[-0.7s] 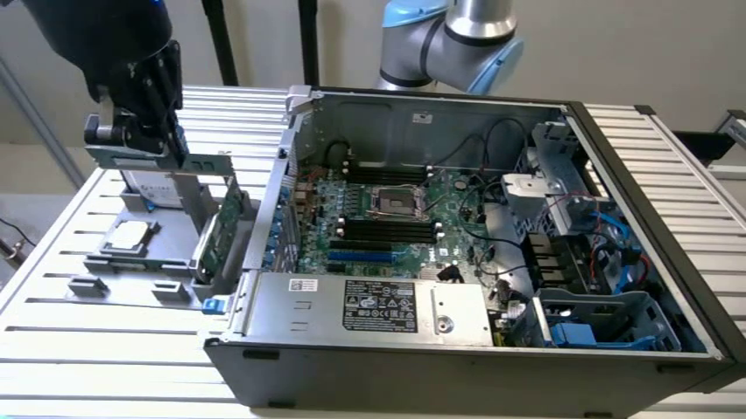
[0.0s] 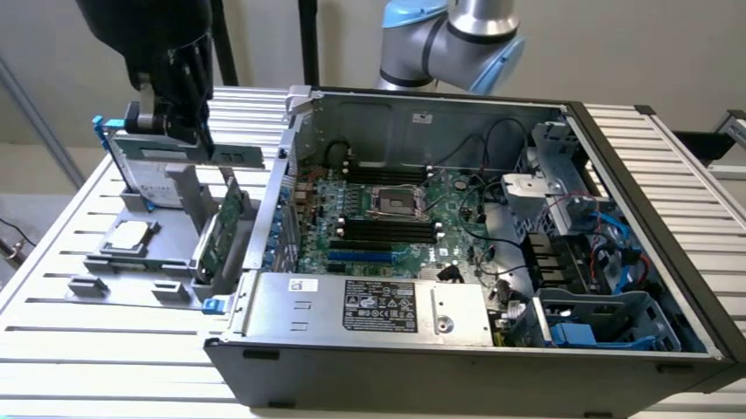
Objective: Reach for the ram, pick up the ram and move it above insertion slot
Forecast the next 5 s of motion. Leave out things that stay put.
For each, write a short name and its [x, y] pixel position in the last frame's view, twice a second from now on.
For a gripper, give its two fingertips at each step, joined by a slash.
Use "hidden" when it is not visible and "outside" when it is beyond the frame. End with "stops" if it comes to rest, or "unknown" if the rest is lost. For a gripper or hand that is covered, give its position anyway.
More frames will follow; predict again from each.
green RAM module: [189, 152] [212, 151] [235, 150] [258, 150] [281, 150] [300, 145] [319, 140] [338, 135] [356, 131] [373, 126] [386, 124]
gripper: [213, 153]/[212, 156] [236, 150]/[236, 153] [260, 150]/[259, 153] [281, 151]/[281, 154] [303, 151]/[303, 154] [322, 147]/[322, 150] [340, 142]/[340, 145] [357, 137]/[357, 140] [375, 133]/[375, 136] [390, 129]/[391, 132] [405, 125]/[405, 128]

